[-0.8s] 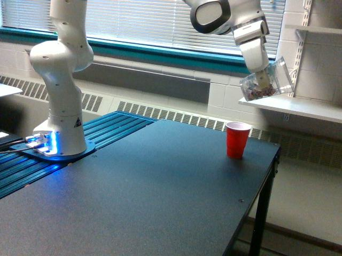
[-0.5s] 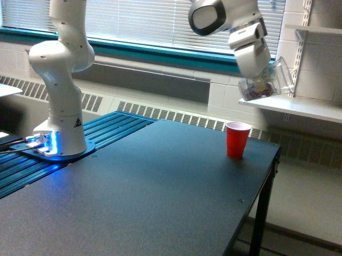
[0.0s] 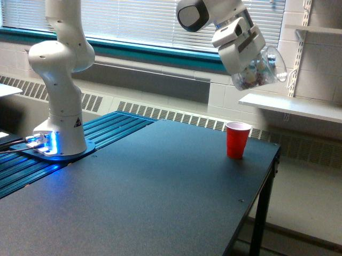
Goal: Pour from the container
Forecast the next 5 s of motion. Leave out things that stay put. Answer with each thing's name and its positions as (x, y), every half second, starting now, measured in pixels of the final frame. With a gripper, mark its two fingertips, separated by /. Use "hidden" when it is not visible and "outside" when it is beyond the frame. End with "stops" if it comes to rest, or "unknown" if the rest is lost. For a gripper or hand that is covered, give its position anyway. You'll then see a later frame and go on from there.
clear plastic cup: (260, 69) (253, 77) (247, 84) (240, 89) (233, 94) (228, 101) (225, 106) stops
small colorful pieces: (253, 80) (248, 85) (242, 91) (235, 95) (228, 99) (224, 106) (220, 110) (222, 110) (226, 109) (230, 113) hidden
gripper: (257, 77)/(258, 76) (254, 78)/(255, 76) (244, 88)/(244, 87) (232, 94)/(233, 92) (227, 97)/(228, 95) (220, 104)/(221, 103) (218, 107)/(219, 106) (219, 107)/(220, 105) (221, 105)/(223, 103) stops

